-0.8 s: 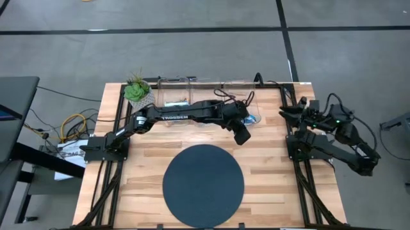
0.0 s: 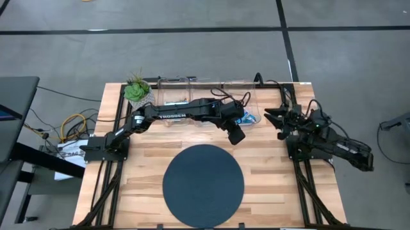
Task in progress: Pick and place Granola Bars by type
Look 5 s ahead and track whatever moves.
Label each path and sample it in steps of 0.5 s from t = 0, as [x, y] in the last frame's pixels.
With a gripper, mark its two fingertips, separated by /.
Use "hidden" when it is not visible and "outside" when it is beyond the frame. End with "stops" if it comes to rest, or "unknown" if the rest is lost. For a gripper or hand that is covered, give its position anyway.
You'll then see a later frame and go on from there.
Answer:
robot's left gripper: [236, 125]/[239, 131] [235, 126]/[238, 131] [235, 126]/[238, 132] [235, 127]/[239, 132] [230, 134]/[232, 140] [228, 150]/[229, 157] [214, 156]/[215, 162] [185, 156]/[185, 162] [168, 153]/[168, 159] [165, 146]/[164, 153] [163, 144]/[161, 151]
robot's right gripper: [264, 114]/[264, 110] [259, 119]/[260, 115] [257, 121]/[257, 117] stops

